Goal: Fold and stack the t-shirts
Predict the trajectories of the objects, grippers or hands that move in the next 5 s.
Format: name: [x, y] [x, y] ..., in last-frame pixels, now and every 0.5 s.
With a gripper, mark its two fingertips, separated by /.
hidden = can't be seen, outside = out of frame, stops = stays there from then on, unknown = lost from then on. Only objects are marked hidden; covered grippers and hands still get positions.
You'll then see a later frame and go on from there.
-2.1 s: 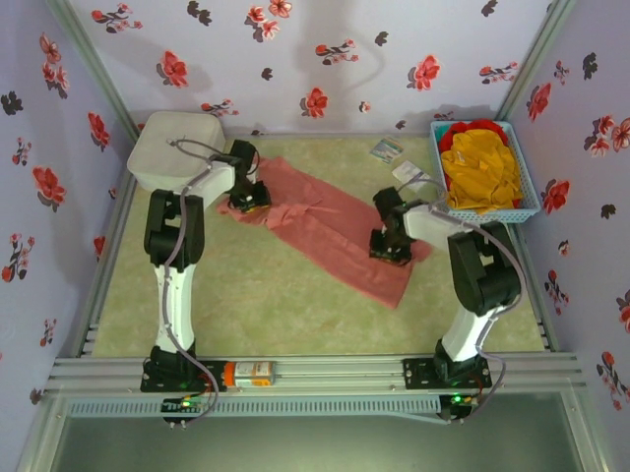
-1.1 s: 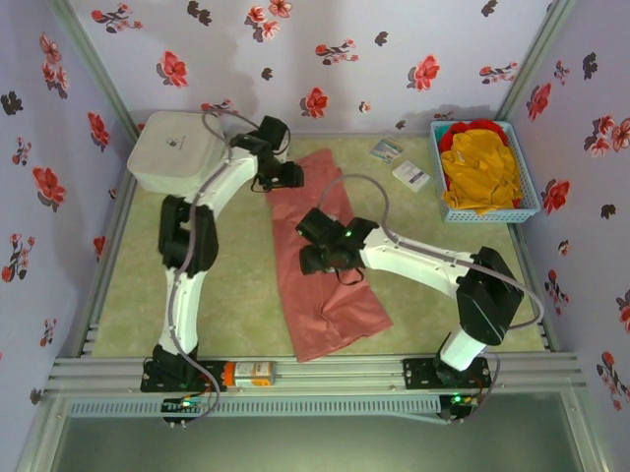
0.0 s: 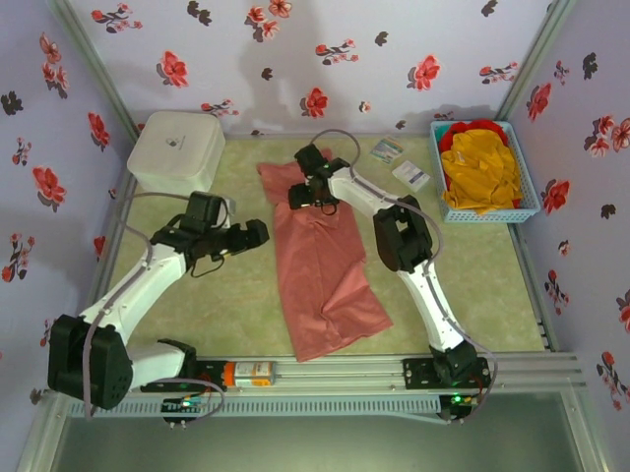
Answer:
pink t-shirt: [322, 260] [333, 242] [335, 232] [335, 232] [335, 232] [335, 232] [335, 233] [335, 234] [336, 222] [336, 205] [336, 199]
robot's left gripper: [236, 246]/[265, 235] [258, 260]/[284, 252] [255, 271]/[284, 263] [256, 270]/[283, 265] [271, 296]/[290, 292] [285, 303]/[296, 300] [287, 305]/[292, 303] [295, 307]/[295, 307] [298, 281]/[298, 281] [292, 241]/[292, 241] [300, 219]/[300, 219]
robot's right gripper: [297, 204]/[322, 201] [320, 179]/[345, 183] [320, 171]/[348, 177] [332, 171]/[358, 176] [368, 259]/[392, 266] [374, 306]/[391, 312] [369, 305]/[380, 310] [374, 311]/[374, 311] [379, 287]/[379, 287] [380, 251]/[380, 251] [376, 228]/[376, 228]

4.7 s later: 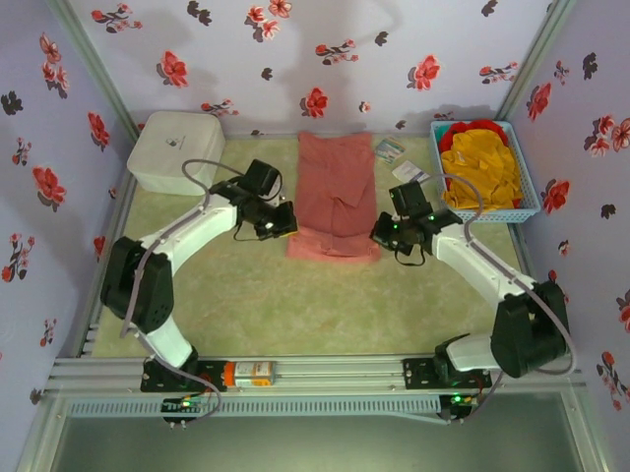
robot's left gripper: [295, 231]/[295, 231] [300, 212]/[300, 212] [290, 208]/[302, 204] [275, 221]/[291, 215] [280, 226]/[296, 219] [289, 218]/[298, 214] [291, 220]/[298, 217] [292, 223]/[297, 221] [294, 220]/[296, 219] [296, 208]/[297, 208] [296, 199]/[296, 199]
robot's right gripper: [376, 238]/[376, 238] [376, 223]/[376, 223] [365, 212]/[378, 221] [364, 209]/[385, 224] [360, 220]/[380, 235] [360, 215]/[373, 226] [361, 216]/[373, 225] [365, 221]/[375, 227] [369, 221]/[374, 223] [375, 222]/[375, 222] [375, 203]/[375, 203]

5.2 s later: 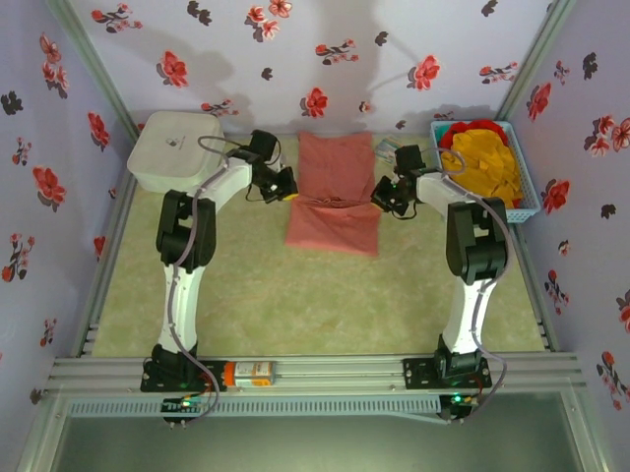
pink t-shirt: [335, 195] [334, 195] [334, 195] [334, 195] [334, 195] [334, 195] [331, 202] [326, 228] [324, 234] [322, 221] [322, 217]
robot's left gripper: [295, 195]/[295, 195] [285, 192]/[296, 186] [272, 221]/[287, 213] [282, 243]/[296, 237] [287, 241]/[293, 238] [294, 240]/[294, 240] [289, 245]/[289, 245] [288, 283]/[288, 283] [283, 280]/[283, 280] [281, 244]/[281, 243] [281, 227]/[281, 227]
robot's right gripper: [374, 204]/[374, 204] [364, 186]/[378, 198] [367, 211]/[384, 225] [363, 246]/[377, 254] [368, 249]/[376, 254] [366, 249]/[367, 250] [367, 251]/[367, 251] [380, 279]/[380, 279] [380, 272]/[380, 272] [375, 233]/[375, 233] [374, 223]/[374, 223]

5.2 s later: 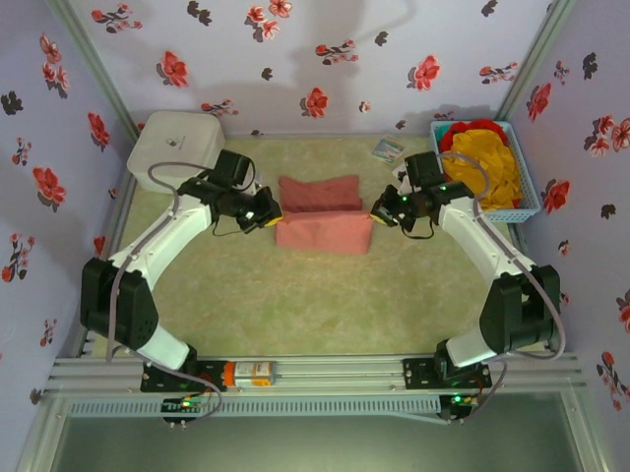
robot's left gripper: [280, 217]/[280, 217] [280, 203]/[280, 203] [281, 195]/[284, 193] [271, 185]/[281, 178] [277, 189]/[286, 184] [281, 188]/[288, 184] [287, 186]/[287, 186] [282, 176]/[282, 176] [269, 173]/[274, 170] [271, 188]/[279, 184] [300, 216]/[306, 213]
robot's right gripper: [373, 215]/[373, 215] [370, 203]/[370, 203] [369, 193]/[369, 193] [359, 181]/[376, 197] [361, 180]/[377, 189] [360, 192]/[373, 198] [365, 191]/[365, 191] [364, 181]/[364, 181] [352, 171]/[365, 179] [339, 188]/[353, 198] [318, 196]/[325, 213]

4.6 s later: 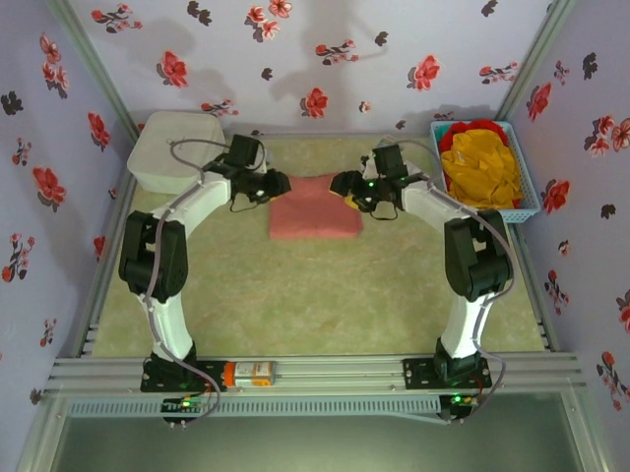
pink t-shirt: [314, 206] [314, 206] [315, 208] [313, 207] [313, 207] [313, 204] [313, 203] [313, 203] [313, 203] [297, 217] [260, 238]
robot's left gripper: [281, 193]/[289, 189] [302, 216]/[308, 212] [297, 228]/[302, 224] [273, 217]/[279, 213] [289, 177]/[295, 172] [278, 183]/[284, 177] [257, 182]/[268, 175] [260, 200]/[274, 195] [274, 207]/[286, 204] [272, 215]/[273, 215] [220, 240]/[221, 240]
robot's right gripper: [332, 190]/[346, 200] [316, 195]/[322, 212] [325, 205]/[331, 222] [332, 198]/[339, 215] [325, 155]/[331, 171] [334, 163]/[338, 179] [335, 160]/[340, 176] [340, 172]/[348, 188] [344, 189]/[353, 204] [348, 185]/[357, 199] [348, 191]/[358, 205]

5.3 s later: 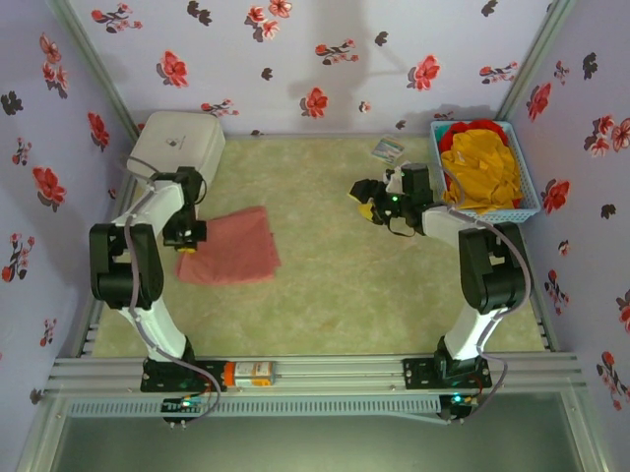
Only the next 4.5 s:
pink t-shirt: [228, 250] [205, 254] [205, 254] [195, 250] [182, 246] [177, 244] stops
robot's left gripper: [187, 251]/[188, 251] [150, 242]/[166, 241] [206, 257]/[223, 254] [191, 260]/[210, 259] [176, 257]/[194, 257] [181, 233]/[200, 234] [181, 210]/[204, 210] [177, 215]/[213, 214] [174, 209]/[210, 209] [176, 222]/[211, 221]
robot's right gripper: [349, 194]/[358, 207] [349, 200]/[358, 213] [349, 201]/[359, 214] [349, 205]/[359, 218] [350, 209]/[360, 222] [350, 210]/[361, 223] [369, 200]/[395, 212] [412, 219]/[447, 225] [421, 214]/[456, 219] [429, 218]/[462, 226]

